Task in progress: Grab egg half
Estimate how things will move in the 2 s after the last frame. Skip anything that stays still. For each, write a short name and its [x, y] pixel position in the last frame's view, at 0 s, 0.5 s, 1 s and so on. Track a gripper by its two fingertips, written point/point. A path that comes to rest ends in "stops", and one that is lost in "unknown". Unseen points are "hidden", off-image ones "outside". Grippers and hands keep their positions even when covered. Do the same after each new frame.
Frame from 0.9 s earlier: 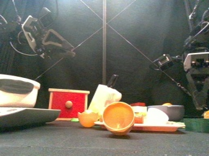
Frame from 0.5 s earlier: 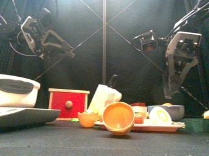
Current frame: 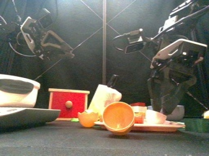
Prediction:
white toy egg half: [155, 117] [156, 118] [161, 117] [163, 117] [163, 117]
right gripper: [167, 115]/[156, 113] [161, 114]/[153, 112] [162, 121]/[153, 117] [164, 124]/[155, 120] [167, 124]/[157, 121]

